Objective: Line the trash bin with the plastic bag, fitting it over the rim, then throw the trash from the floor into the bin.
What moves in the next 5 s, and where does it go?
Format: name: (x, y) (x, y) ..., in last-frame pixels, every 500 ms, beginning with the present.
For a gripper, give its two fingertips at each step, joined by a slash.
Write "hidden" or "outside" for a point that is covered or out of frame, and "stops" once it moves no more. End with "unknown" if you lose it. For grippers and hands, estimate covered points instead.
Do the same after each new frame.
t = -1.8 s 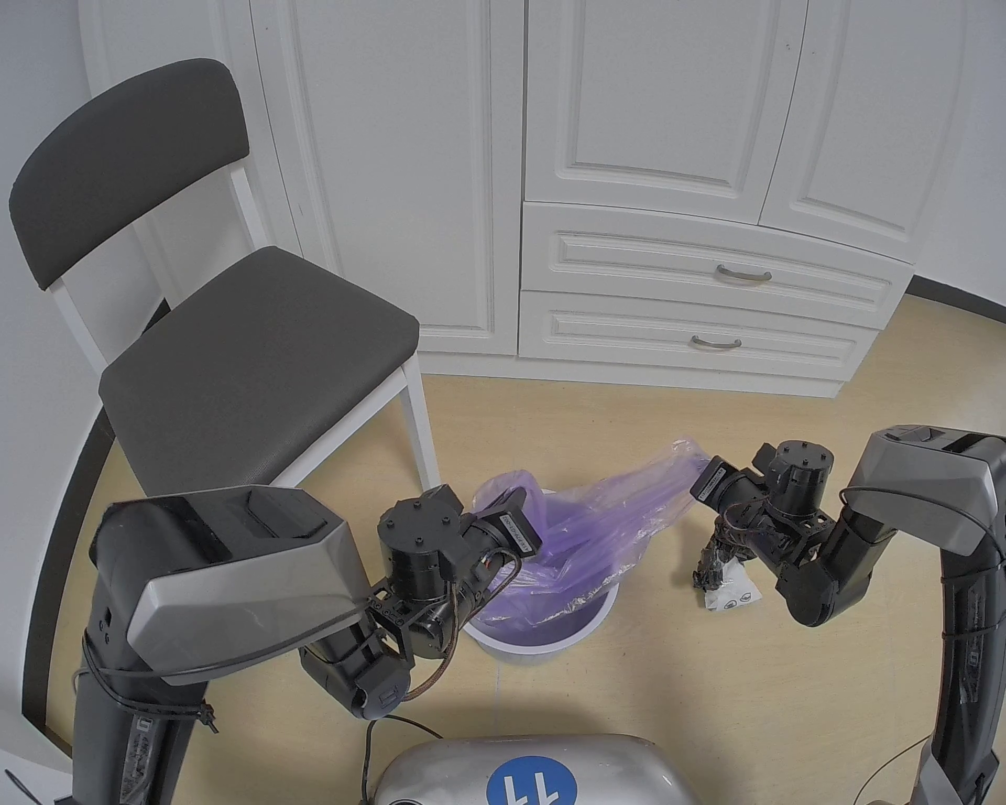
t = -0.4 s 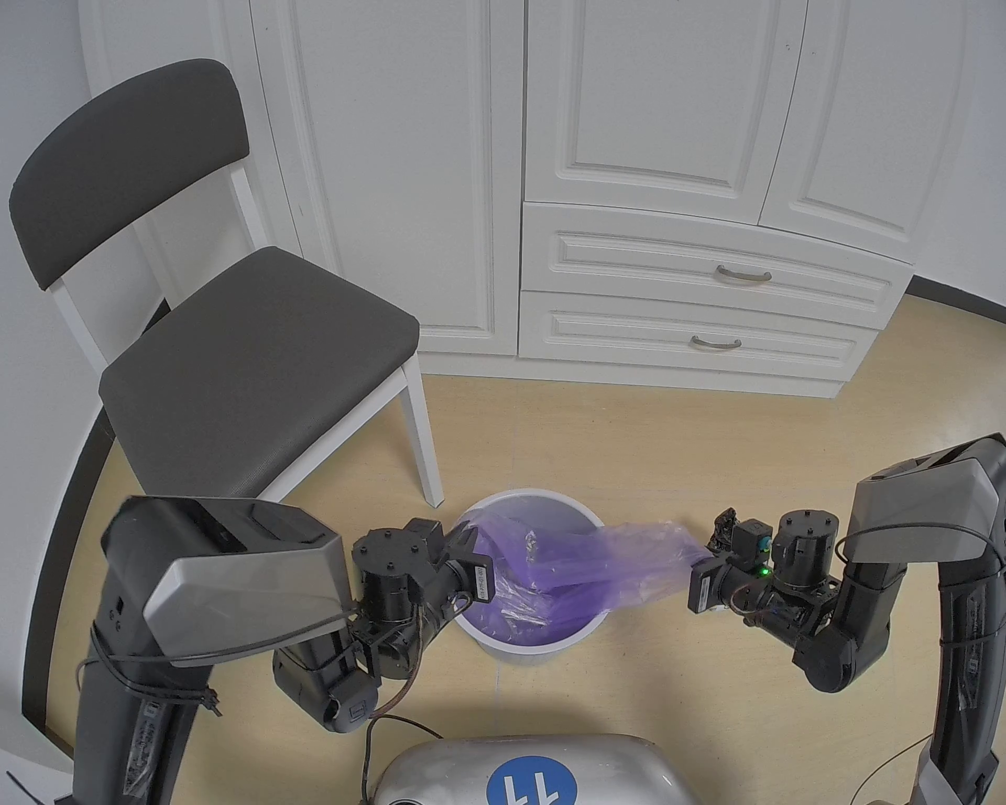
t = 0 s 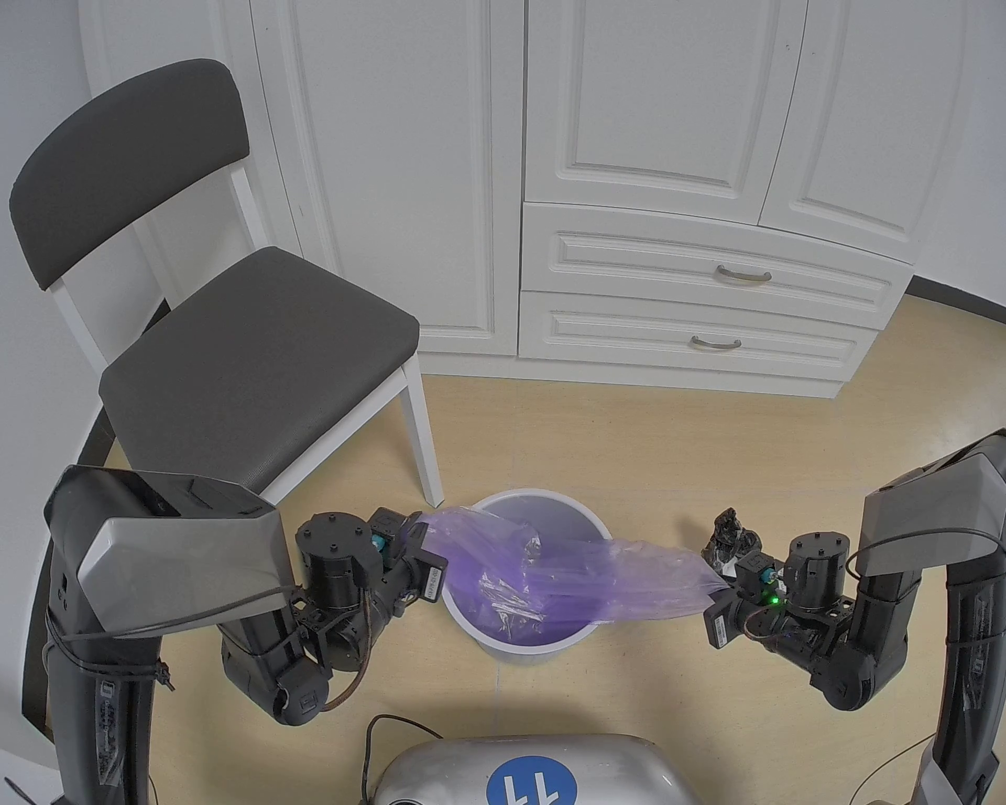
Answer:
purple plastic bag: (560, 577) (555, 577) (556, 579) (561, 581) (565, 584) (565, 592) (564, 600) (563, 608) (566, 619) stops
robot's left gripper: (418, 517)/(423, 519) (379, 528)/(383, 530) (370, 533)/(373, 534) (376, 570)/(379, 572) (384, 559)/(388, 560) (407, 529)/(411, 530) (378, 574)/(381, 576) (369, 598)/(372, 600) (369, 619)/(373, 621) (353, 620)/(356, 622) (349, 624)/(352, 627)
robot's right gripper: (705, 581)/(708, 579) (731, 581)/(734, 579) (746, 584)/(749, 583) (752, 606)/(754, 604) (742, 599)/(745, 597) (737, 549)/(740, 548) (753, 610)/(756, 608) (762, 641)/(764, 639) (763, 661)/(766, 658) (771, 656)/(773, 653) (776, 652)/(778, 649)

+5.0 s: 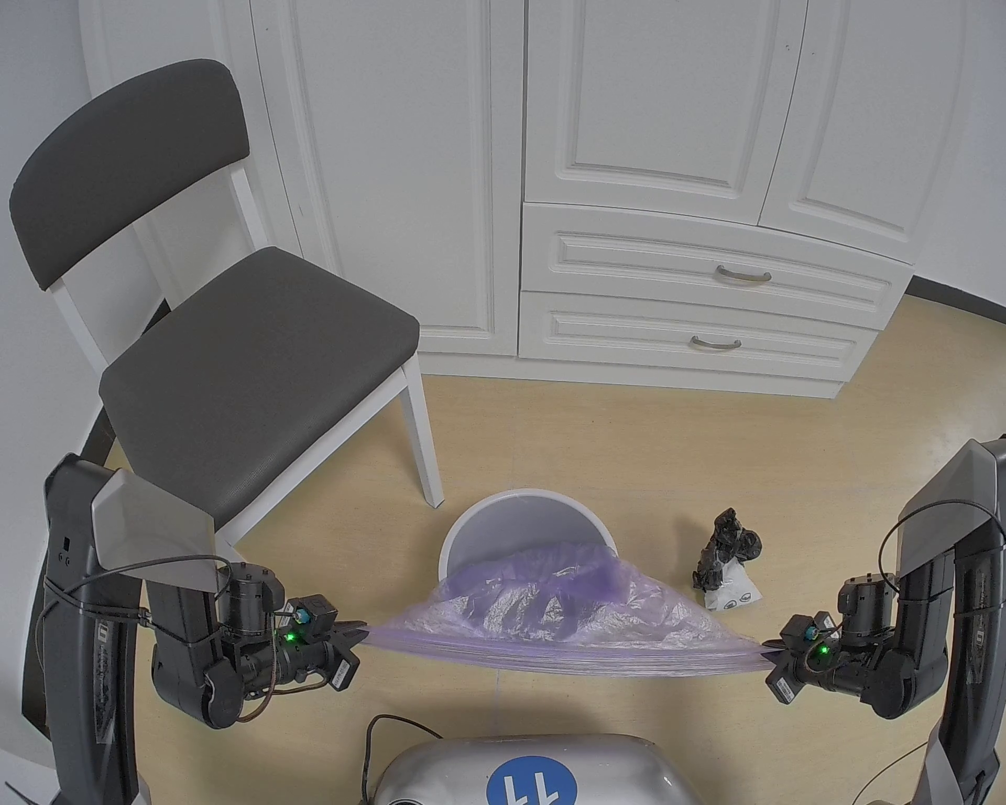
purple plastic bag: (561, 618) (586, 616) (597, 617) (588, 620) (573, 610) (559, 585) (546, 560) (542, 550) (538, 555) stops
robot's left gripper: (349, 624)/(352, 627) (341, 619)/(344, 621) (327, 600)/(330, 603) (340, 607)/(343, 610) (360, 613)/(364, 615) (376, 612)/(379, 615) (386, 580)/(421, 613) (435, 541)/(507, 592) (494, 522)/(570, 569) (513, 542)/(589, 594) (526, 541)/(587, 582)
robot's right gripper: (776, 652)/(778, 649) (784, 641)/(786, 638) (797, 620)/(800, 618) (774, 620)/(777, 618) (713, 559)/(717, 558) (646, 444)/(649, 445) (615, 375)/(618, 376) (586, 380)/(589, 381) (556, 394)/(559, 395) (550, 398)/(554, 399) (545, 399)/(549, 400)

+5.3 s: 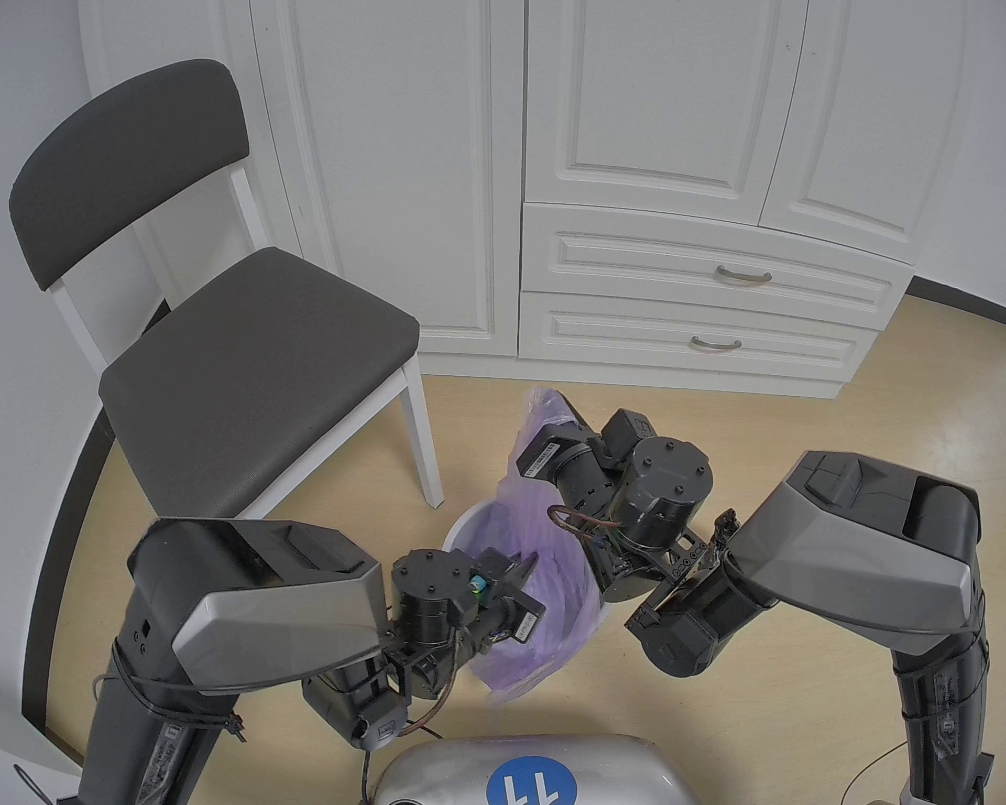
purple plastic bag: (533, 558) (525, 575) (517, 596) (517, 589) (516, 573) (521, 559) (526, 558) (527, 563) (528, 564) (528, 549) (528, 533)
white round trash bin: (527, 577) (527, 577) (527, 577) (530, 577) (531, 577) (531, 577) (531, 577) (531, 577) (531, 575) (530, 562) (528, 550)
robot's left gripper: (529, 553)/(533, 556) (422, 521)/(426, 523) (393, 515)/(397, 517) (418, 503)/(421, 506) (411, 473)/(414, 475) (410, 460)/(414, 461) (387, 454)/(449, 469) (383, 469)/(446, 487) (379, 464)/(447, 485) (385, 500)/(456, 522) (385, 490)/(455, 506)
robot's right gripper: (551, 396)/(555, 397) (601, 410)/(605, 410) (622, 509)/(626, 508) (624, 523)/(628, 522) (609, 478)/(612, 478) (606, 471)/(609, 472) (606, 463)/(627, 466) (594, 487)/(659, 484) (611, 517)/(677, 512) (582, 484)/(643, 510) (596, 451)/(657, 471)

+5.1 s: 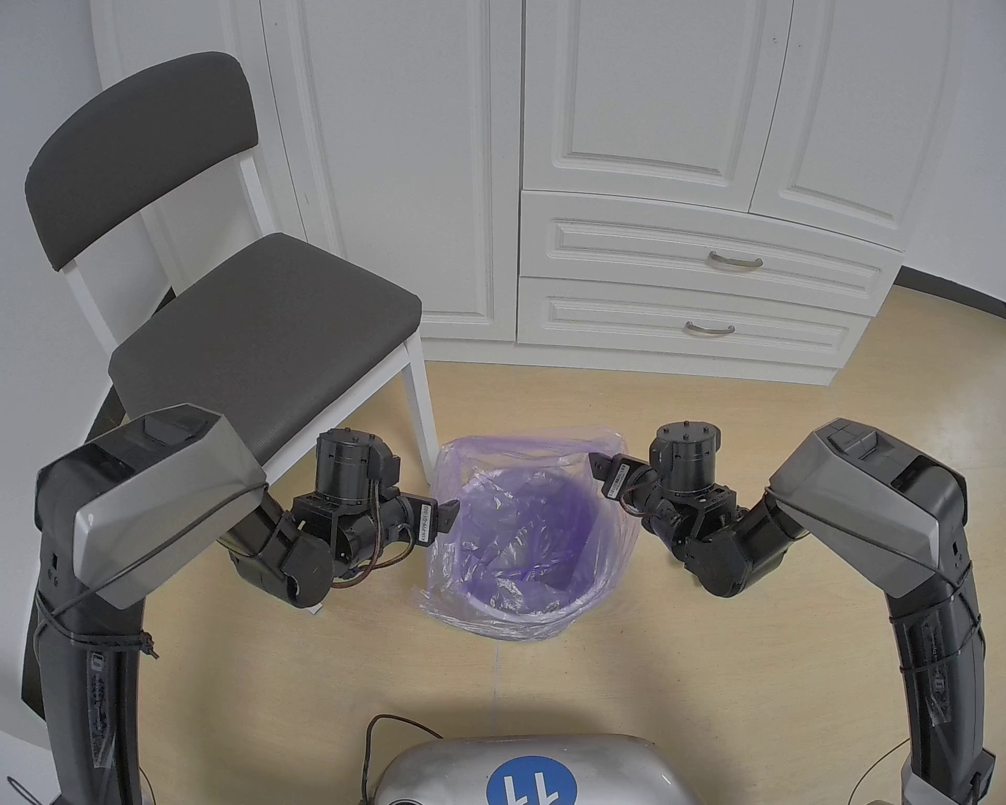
robot's left gripper: (383, 488)/(453, 502) (371, 478)/(436, 478) (367, 469)/(429, 462) (365, 472)/(427, 464) (365, 467)/(429, 460) (387, 457)/(457, 454) (440, 479)/(511, 493) (466, 442)/(521, 489) (485, 432)/(530, 474) (502, 438)/(505, 440) (491, 430)/(495, 431)
robot's right gripper: (597, 453)/(658, 471) (607, 463)/(663, 482) (598, 445)/(650, 468) (594, 472)/(646, 493) (607, 473)/(665, 490) (627, 450)/(685, 472) (589, 459)/(646, 484) (565, 482)/(626, 504) (549, 503)/(613, 520) (572, 530)/(638, 527) (615, 515)/(676, 505)

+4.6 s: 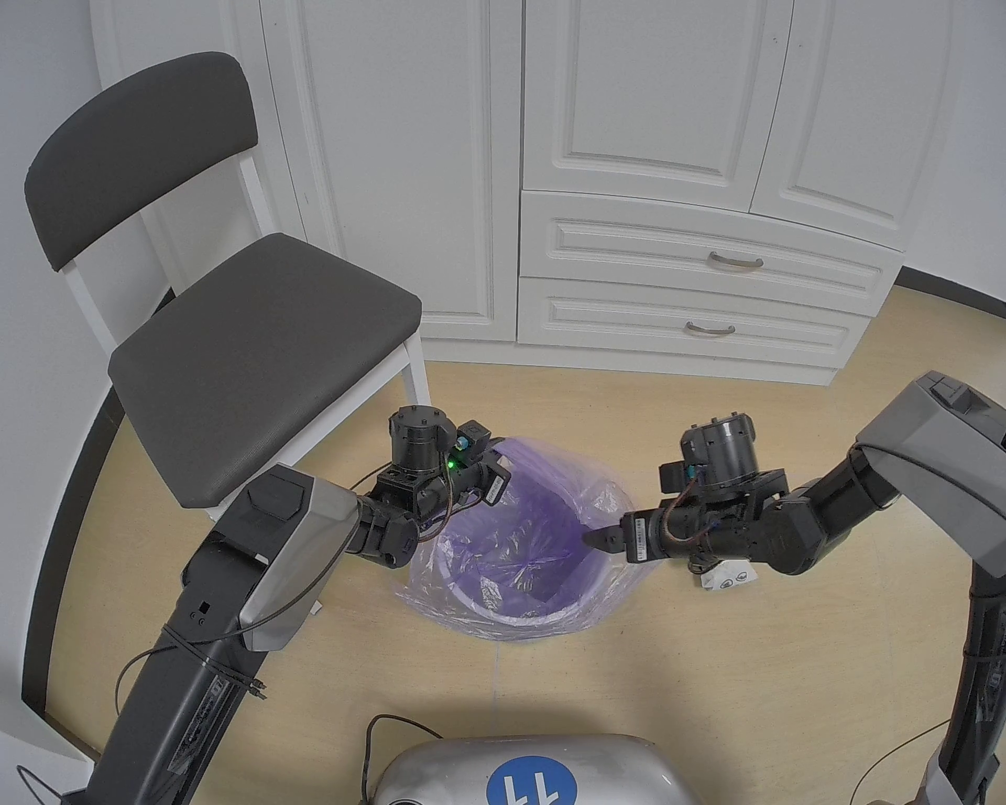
robot's left gripper: (500, 441)/(503, 443) (494, 420)/(498, 422) (466, 428)/(523, 465) (444, 454)/(506, 495) (413, 464)/(491, 492) (372, 525)/(453, 547) (364, 528)/(439, 544) (329, 508)/(398, 515) (352, 492)/(425, 495) (387, 530)/(460, 546) (339, 501)/(407, 507)
robot's right gripper: (588, 538)/(652, 528) (611, 509)/(673, 499) (604, 521)/(666, 509) (604, 518)/(669, 504) (599, 504)/(676, 486) (573, 530)/(649, 496) (621, 492)/(691, 470) (625, 468)/(690, 463) (616, 467)/(679, 469) (615, 463)/(678, 466) (612, 459)/(675, 464)

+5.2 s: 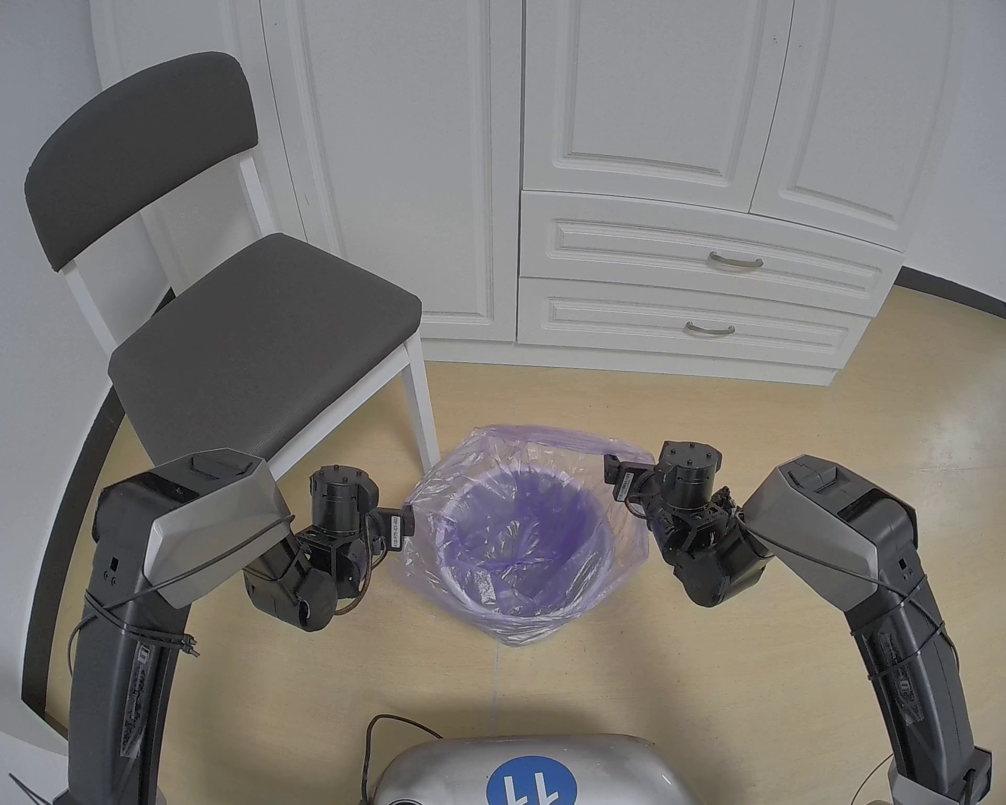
purple plastic bag: (527, 528) (520, 538) (522, 553) (523, 553) (525, 552) (521, 542) (514, 527) (522, 513) stops
white round trash bin: (525, 549) (525, 549) (525, 549) (525, 549) (525, 549) (521, 540) (514, 526) (520, 509) stops
robot's left gripper: (338, 500)/(405, 505) (341, 504)/(405, 507) (333, 533)/(397, 540) (333, 517)/(399, 525) (338, 506)/(409, 521) (339, 480)/(413, 495) (337, 473)/(411, 491) (337, 473)/(412, 491) (338, 473)/(413, 491) (334, 456)/(411, 473) (338, 454)/(415, 471)
robot's right gripper: (611, 451)/(672, 459) (608, 468)/(664, 486) (620, 489)/(674, 507) (618, 479)/(674, 500) (638, 558)/(699, 531) (595, 598)/(656, 571) (589, 538)/(653, 530) (614, 495)/(674, 499) (632, 479)/(693, 485) (587, 479)/(659, 482) (575, 513)/(644, 513)

